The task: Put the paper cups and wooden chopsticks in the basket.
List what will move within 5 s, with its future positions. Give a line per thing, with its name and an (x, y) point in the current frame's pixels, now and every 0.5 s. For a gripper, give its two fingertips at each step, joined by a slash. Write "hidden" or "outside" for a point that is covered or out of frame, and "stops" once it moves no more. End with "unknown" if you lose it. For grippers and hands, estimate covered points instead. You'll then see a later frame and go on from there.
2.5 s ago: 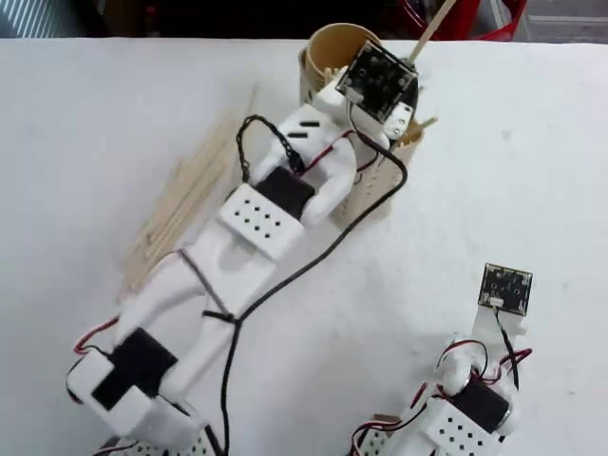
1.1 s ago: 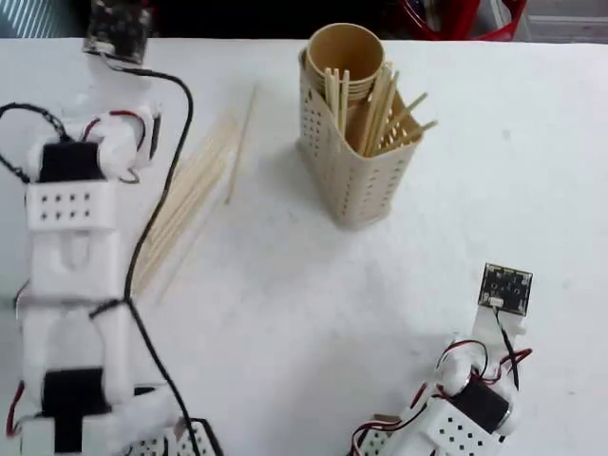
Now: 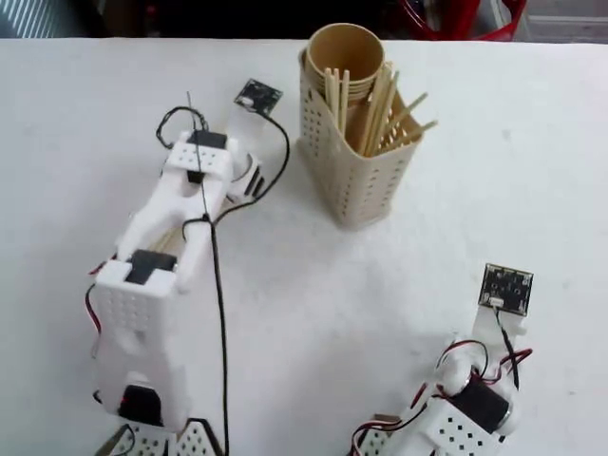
wooden chopstick: hidden hidden (191, 243) (191, 243) (193, 243) (194, 243) (194, 243) (194, 242) (196, 238) (198, 233) (198, 230)
wooden chopstick: (239, 145) (229, 150) (220, 160) (218, 165) (216, 168) (216, 169) (216, 169) (215, 170) (212, 173) (210, 176) (209, 177)
pair of wooden chopsticks: (183, 220) (183, 220) (183, 220) (192, 216) (206, 207) (211, 203) (211, 203) (210, 204) (205, 206) (200, 207) (193, 209)
left gripper: (226, 169)/(249, 179) (216, 167)/(236, 177) (188, 165)/(205, 176) (173, 204)/(190, 216) (177, 231)/(193, 243) (186, 226)/(204, 238) (196, 220)/(218, 236) (201, 226)/(220, 245) (196, 219)/(214, 236) (190, 213)/(206, 229) (195, 226)/(204, 235)

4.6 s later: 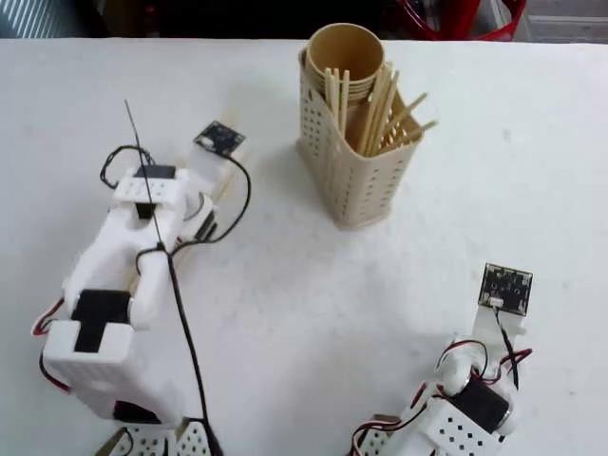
wooden chopstick: (198, 232) (198, 230) (175, 188) (313, 91) (392, 41) (415, 51) (383, 129) stops
wooden chopstick: (209, 177) (209, 177) (209, 177) hidden hidden (209, 177) (209, 177) (209, 177) (209, 178) (209, 184) (208, 192)
left gripper: (188, 213)/(204, 228) (197, 230)/(204, 237) (173, 180)/(181, 184) (307, 94)/(316, 97) (386, 46)/(395, 49) (414, 25)/(427, 30) (268, 53)/(290, 59) (152, 126)/(174, 135) (170, 196)/(189, 211) (180, 209)/(197, 224) (191, 209)/(203, 218)

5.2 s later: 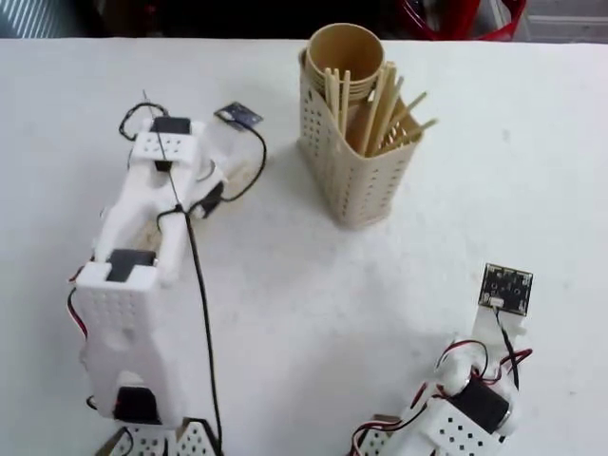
wooden chopstick: (207, 196) (198, 154) (202, 84) (289, 59) (375, 34) (394, 64) (373, 119) stops
pair of wooden chopsticks: (214, 207) (222, 205) (222, 205) hidden hidden hidden hidden (222, 205) (222, 205) (222, 205) (218, 194)
left gripper: (196, 209)/(205, 216) (190, 160)/(199, 164) (198, 81)/(207, 84) (284, 57)/(294, 60) (371, 32)/(380, 36) (401, 26)/(416, 32) (362, 43)/(384, 53) (201, 108)/(224, 118) (194, 195)/(215, 211) (194, 213)/(214, 230) (193, 203)/(211, 218)

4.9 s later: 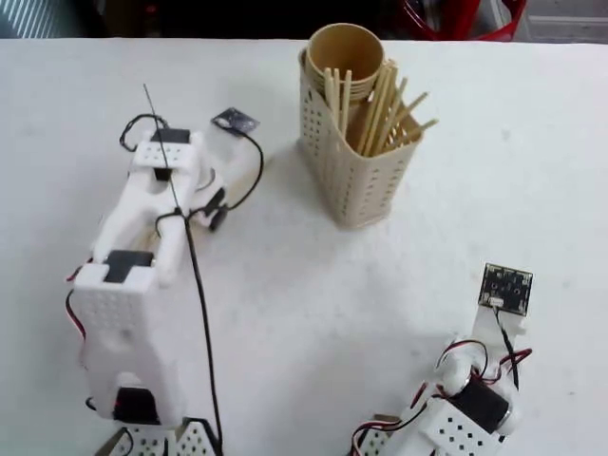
pair of wooden chopsticks: (220, 205) (209, 149) (197, 92) (237, 106) (342, 43) (396, 34) (398, 33) (398, 33) (390, 67) (377, 118) (377, 118)
left gripper: (194, 214)/(213, 230) (189, 159)/(205, 169) (185, 104)/(196, 109) (224, 133)/(238, 139) (331, 43)/(352, 54) (390, 24)/(406, 35) (391, 29)/(408, 40) (391, 29)/(408, 40) (391, 29)/(413, 42) (328, 42)/(356, 54) (169, 72)/(197, 77)

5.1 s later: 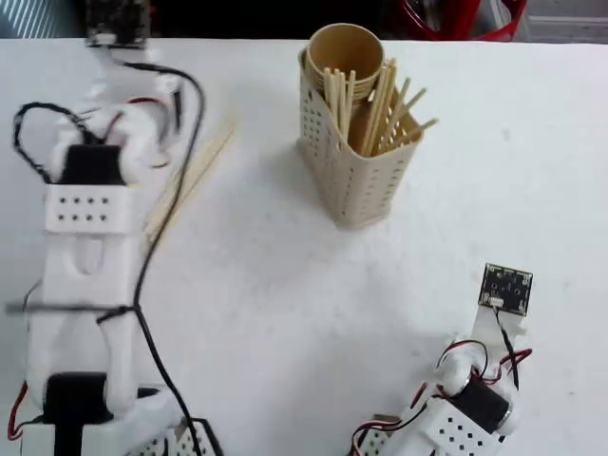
wooden chopstick: (194, 182) (194, 182) (194, 182) (196, 185) (205, 190) (201, 155) (251, 108) (362, 74) (400, 54) (389, 57) (363, 120)
left gripper: (138, 78)/(165, 82) (143, 176)/(165, 193) (171, 198)/(192, 216) (175, 203)/(193, 221) (189, 214)/(198, 224) (187, 177)/(196, 183) (234, 139)/(244, 144) (347, 98)/(358, 104) (391, 60)/(402, 67) (387, 49)/(400, 56) (357, 42)/(379, 53)

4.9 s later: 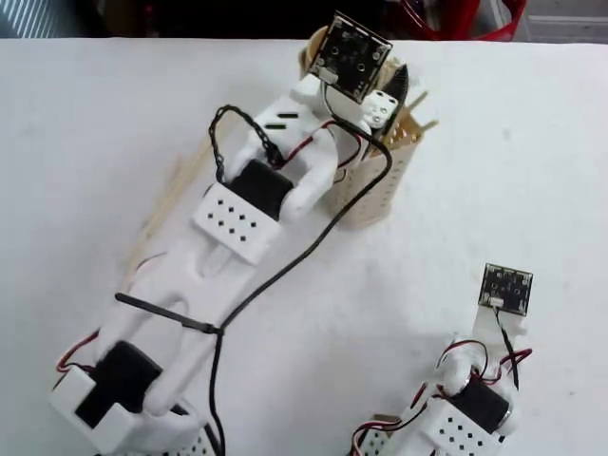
wooden chopstick: (366, 119) (350, 127) stops
bunch of wooden chopsticks: (174, 200) (174, 200) (174, 200) (174, 200) (174, 199) (174, 198) (207, 199) (226, 200) stops
left gripper: (385, 52)/(406, 65) (245, 0)/(271, 5) (146, 98)/(170, 108) (120, 145)/(142, 157) (141, 158)/(163, 171) (163, 171)/(183, 185) (196, 209)/(211, 224) (202, 192)/(218, 204) (177, 175)/(196, 185) (171, 173)/(188, 183) (167, 154)/(184, 163)

